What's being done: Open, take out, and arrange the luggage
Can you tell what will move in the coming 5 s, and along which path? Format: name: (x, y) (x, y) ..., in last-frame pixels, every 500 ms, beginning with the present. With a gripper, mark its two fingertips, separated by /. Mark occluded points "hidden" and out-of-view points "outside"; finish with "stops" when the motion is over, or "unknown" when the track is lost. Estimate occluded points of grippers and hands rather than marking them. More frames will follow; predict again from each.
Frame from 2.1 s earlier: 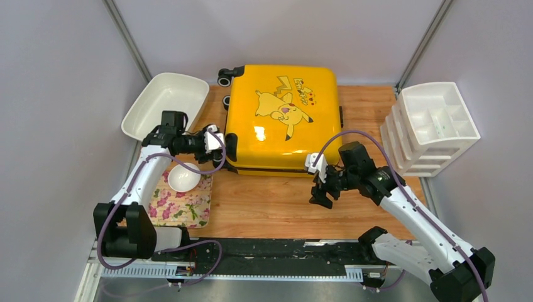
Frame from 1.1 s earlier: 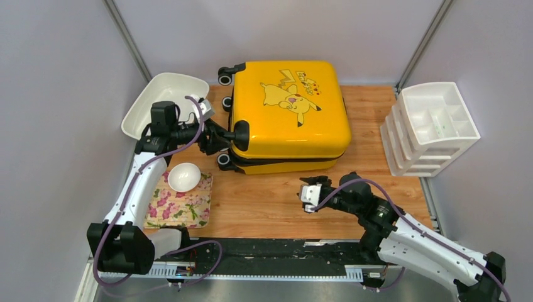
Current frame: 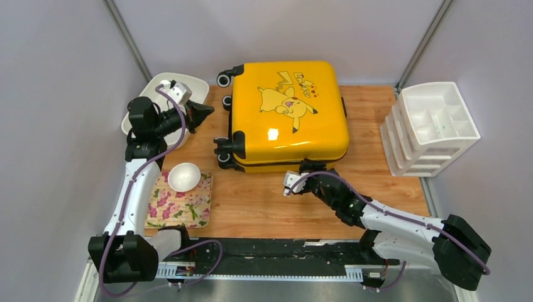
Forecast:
yellow Pikachu suitcase: (285, 116) (285, 116) (285, 116) (285, 116) (285, 116) (284, 115) (282, 112) (279, 110) (278, 103) (277, 95) (276, 88)
robot's left gripper: (214, 108)/(214, 108) (215, 124)/(222, 141) (225, 146)/(230, 165) (234, 163)/(235, 177) (249, 193)/(249, 199) (251, 191)/(250, 198) (251, 181)/(251, 190) (253, 161)/(254, 170) (250, 101)/(254, 109) (252, 28)/(258, 35) (254, 27)/(261, 37)
robot's right gripper: (301, 171)/(305, 158) (321, 169)/(338, 147) (359, 147)/(374, 147) (349, 155)/(354, 158) (344, 163)/(348, 165) (339, 153)/(340, 154) (334, 146)/(335, 147) (332, 132)/(333, 133) (336, 101)/(338, 103) (333, 101)/(341, 103) (336, 126)/(348, 127)

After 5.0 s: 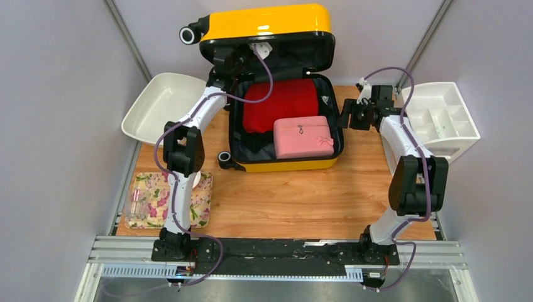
pink vanity case: (303, 138) (304, 143) (306, 149) (306, 151) (306, 151) (306, 151) (306, 151) (306, 151) (303, 149) (305, 146) (312, 149)
folded red garment: (281, 106) (283, 110) (286, 114) stops
robot's left gripper: (253, 28)/(261, 38) (248, 37)/(256, 46) (255, 37)/(263, 46) (255, 45)/(263, 55) (236, 81)/(248, 99) (247, 143)/(255, 152) (266, 148)/(278, 149) (277, 150)/(290, 150) (276, 147)/(285, 152) (284, 133)/(292, 152) (270, 146)/(284, 155)
robot's right gripper: (336, 124)/(349, 126) (338, 136)/(341, 136) (342, 152)/(346, 151) (338, 113)/(352, 107) (329, 126)/(342, 114) (329, 152)/(343, 146) (327, 144)/(341, 148) (319, 145)/(331, 150) (321, 146)/(331, 145) (302, 150)/(310, 136) (329, 130)/(345, 131)

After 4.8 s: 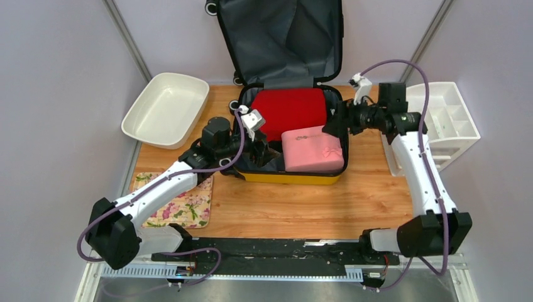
pink vanity case: (312, 149) (312, 149) (311, 149) (309, 145) (304, 141) (302, 149) stops
robot's left gripper: (268, 137)/(280, 153) (273, 146)/(288, 146) (281, 147)/(296, 141) (283, 142)/(294, 139) (275, 129)/(287, 136) (275, 158)/(282, 176) (282, 129)/(286, 149) (288, 127)/(295, 131) (297, 137)/(304, 142) (303, 141)/(308, 146) (301, 145)/(302, 154)
robot's right gripper: (322, 130)/(338, 125) (325, 134)/(341, 142) (323, 136)/(337, 146) (324, 133)/(335, 138) (318, 121)/(330, 118) (321, 164)/(332, 148) (325, 138)/(336, 126) (319, 153)/(327, 149) (319, 159)/(327, 154) (319, 161)/(328, 155) (320, 159)/(329, 150)

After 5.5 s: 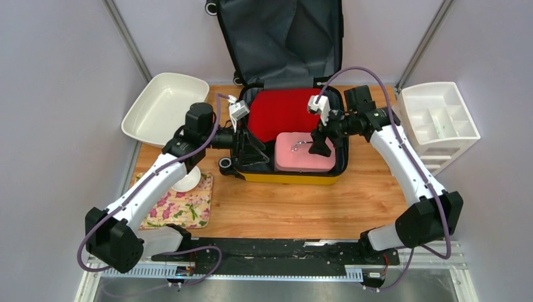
pink vanity case: (305, 152) (305, 152) (310, 145) (337, 152) (374, 170) (389, 179) (398, 184) (413, 189) (427, 194) (440, 198) (440, 198)
robot's left gripper: (265, 147)/(269, 158) (263, 155)/(267, 166) (261, 152)/(265, 164) (257, 149)/(263, 162) (256, 151)/(261, 164) (255, 153)/(261, 167) (255, 152)/(261, 166) (256, 152)/(262, 165) (256, 152)/(261, 165) (253, 153)/(260, 167) (206, 114)/(222, 120)
robot's right gripper: (310, 151)/(316, 134) (305, 149)/(307, 140) (310, 139)/(311, 139) (352, 134)/(352, 133) (392, 165)/(393, 165) (410, 162)/(411, 162) (414, 179)/(415, 179) (435, 195)/(436, 195) (450, 188)/(451, 188) (450, 186)/(474, 182) (420, 165)/(449, 155)

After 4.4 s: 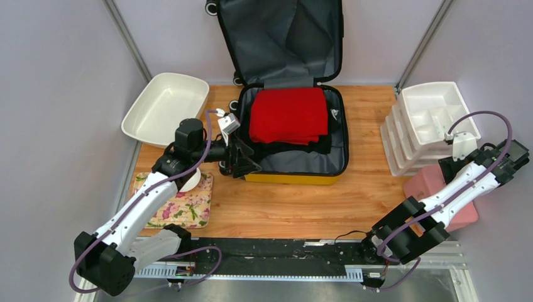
white rectangular tub: (166, 110) (166, 110) (166, 110) (170, 114) (177, 121) (190, 122) (188, 126) (186, 119) (186, 120) (186, 125) (187, 129)
robot's left gripper: (254, 152)/(261, 167) (213, 117)/(228, 124) (191, 113)/(207, 116) (199, 123)/(199, 123) (187, 147)/(187, 148) (187, 150)/(187, 151) (189, 141)/(188, 159) (187, 117)/(188, 135) (201, 108)/(206, 118) (211, 144)/(215, 151) (205, 131)/(214, 141)
robot's right gripper: (451, 187)/(473, 182) (427, 168)/(456, 158) (380, 158)/(403, 145) (375, 141)/(399, 130) (356, 141)/(377, 131) (343, 142)/(362, 133) (335, 135)/(353, 125) (329, 127)/(347, 118) (329, 126)/(346, 117) (323, 125)/(340, 115) (292, 130)/(304, 116)

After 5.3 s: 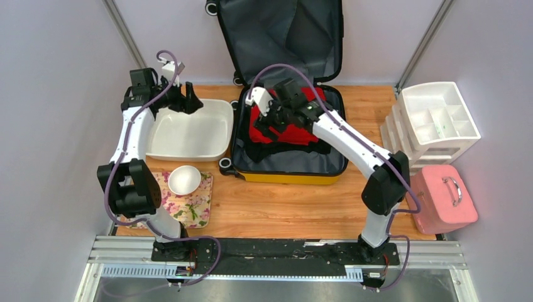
folded red garment: (288, 116) (288, 116) (291, 115) (291, 116) (290, 117) (272, 118) (241, 119) (220, 117) (203, 120) (194, 126) (192, 127)
robot's left gripper: (189, 100)/(204, 104) (202, 117)/(214, 115) (227, 111)/(236, 105) (252, 112)/(258, 102) (265, 110)/(266, 107) (247, 112)/(247, 112) (214, 112)/(214, 112) (189, 109)/(189, 109) (181, 122)/(181, 122) (169, 124)/(174, 125) (159, 103)/(174, 104)
robot's right gripper: (266, 134)/(274, 116) (261, 136)/(265, 126) (271, 117)/(272, 116) (272, 118)/(272, 117) (267, 122)/(268, 121) (280, 112)/(293, 101) (300, 122)/(313, 116) (300, 123)/(313, 118) (301, 126)/(314, 121) (301, 126)/(314, 121) (284, 121)/(294, 108)

